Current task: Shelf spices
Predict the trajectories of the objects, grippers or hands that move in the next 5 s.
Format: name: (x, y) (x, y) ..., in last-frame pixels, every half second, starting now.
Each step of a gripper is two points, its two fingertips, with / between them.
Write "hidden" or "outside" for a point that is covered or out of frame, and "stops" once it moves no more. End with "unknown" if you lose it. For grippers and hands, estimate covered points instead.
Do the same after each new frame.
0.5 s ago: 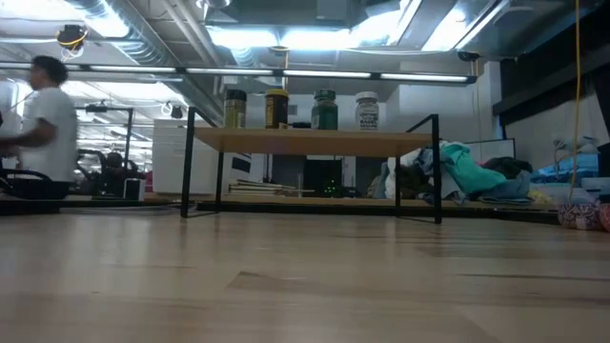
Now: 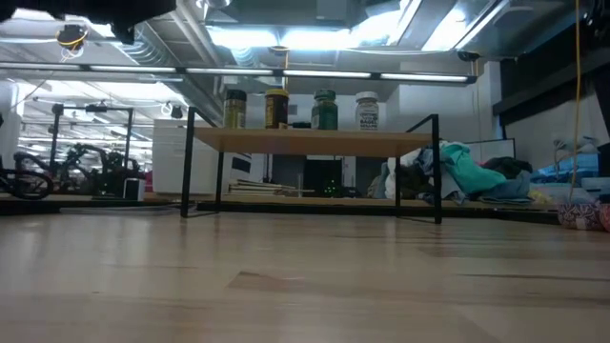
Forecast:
robot's left gripper: (176, 3)/(176, 3) (194, 39)/(194, 39) (213, 48)/(213, 48) (216, 51)/(216, 51) (208, 38)/(208, 38) (178, 33)/(178, 33) (174, 35)/(174, 35) (174, 38)/(174, 38) (174, 44)/(174, 44) (168, 45)/(168, 45) (166, 52)/(166, 52)
robot's right gripper: outside outside outside outside outside outside outside outside (449, 1)/(449, 1) (484, 4)/(484, 4) (485, 36)/(485, 36)

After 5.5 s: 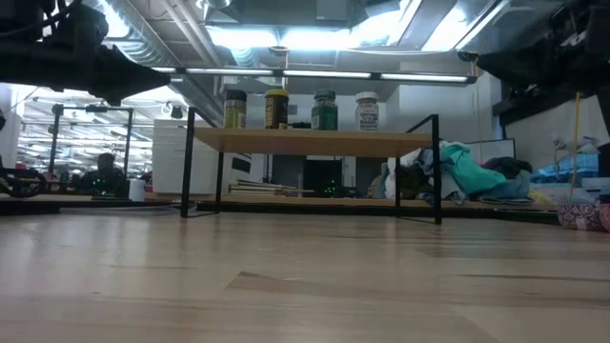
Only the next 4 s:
robot's left gripper: (171, 80)/(171, 80) (171, 94)/(171, 94) (166, 94)/(166, 94) (167, 118)/(167, 118) stops
robot's right gripper: (476, 61)/(476, 61) (474, 85)/(474, 85) (478, 88)/(478, 88) stops

